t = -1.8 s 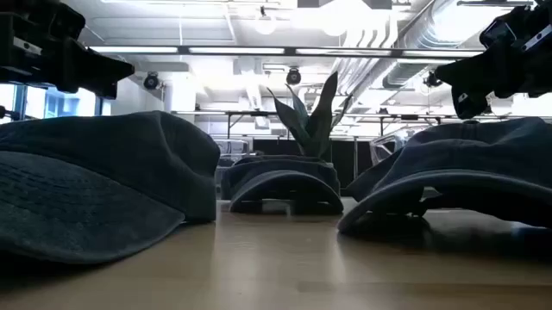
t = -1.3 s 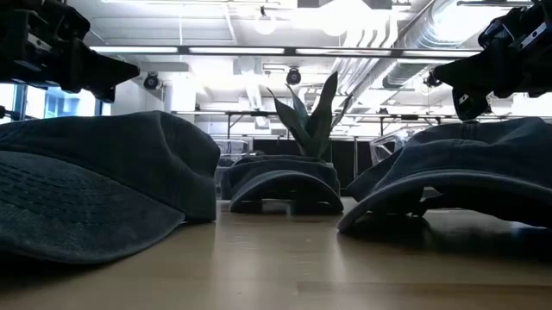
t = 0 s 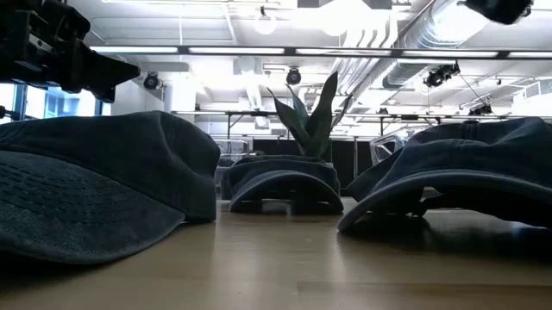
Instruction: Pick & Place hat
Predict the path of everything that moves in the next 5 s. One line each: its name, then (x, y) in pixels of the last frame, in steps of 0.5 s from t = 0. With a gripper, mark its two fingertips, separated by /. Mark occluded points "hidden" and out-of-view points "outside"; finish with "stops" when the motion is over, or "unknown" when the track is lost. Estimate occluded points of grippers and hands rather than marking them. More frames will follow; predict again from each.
dark blue baseball cap: (466, 174) (466, 174) (457, 174) (436, 164) (405, 116) (368, 116) (330, 116) (319, 105) (329, 98) (334, 103) (328, 103)
robot's left gripper: (140, 67)/(140, 67) (140, 67)/(140, 67) (140, 67)/(140, 67) (134, 27)/(134, 27) outside outside outside outside outside outside outside
robot's right gripper: outside (537, 104)/(543, 123) (479, 112)/(482, 153) (455, 67)/(455, 69) outside outside outside outside outside outside outside

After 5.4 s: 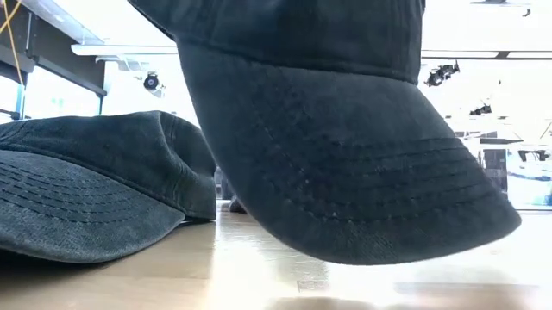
dark blue baseball cap: (323, 103) (288, 107) (244, 124) (288, 121) (288, 127) (311, 127) (315, 131) (302, 129) (285, 118) (336, 124) (367, 129)

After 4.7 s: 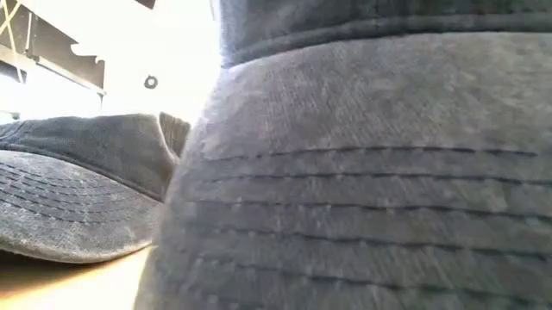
dark blue baseball cap: (371, 129) (364, 129) (342, 119) (340, 116) (372, 120) (364, 118) (344, 115) (327, 112) (322, 113) (316, 116) (325, 120)

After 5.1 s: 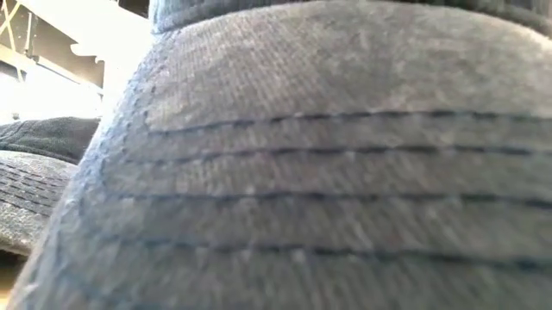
dark blue baseball cap: (328, 121) (336, 125) (426, 68) (438, 67) (440, 89) (448, 106) (454, 120) (457, 128) (458, 136) (452, 143) (448, 147)
robot's right gripper: outside outside outside (427, 5)/(426, 6) (432, 45)/(431, 45) (453, 81)/(452, 81) (451, 78)/(451, 78) (446, 75)/(445, 75) (448, 87)/(445, 87) (455, 83)/(447, 85) (459, 98)/(453, 95)

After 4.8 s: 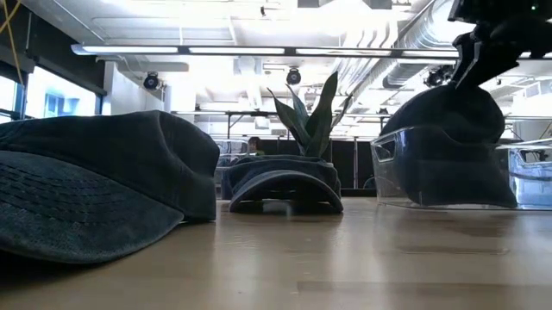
robot's right gripper: (455, 95)/(448, 92) (448, 73)/(444, 75) (438, 102)/(432, 101) (445, 101)/(439, 101) (439, 87)/(434, 88) (418, 34)/(410, 53) outside outside outside outside outside

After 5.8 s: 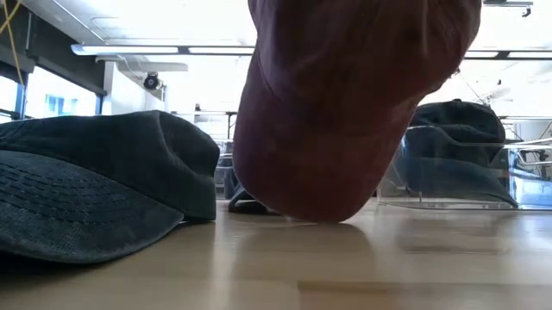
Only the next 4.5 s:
maroon baseball cap: (343, 86) (343, 86) (333, 86) (305, 87) (292, 88) (286, 88) (277, 87) (270, 86) (265, 86) (259, 86)
robot's right gripper: outside outside outside outside outside (465, 11)/(386, 30) outside/(426, 1) (429, 9)/(426, 10) (402, 8)/(401, 8) (385, 3)/(383, 3)

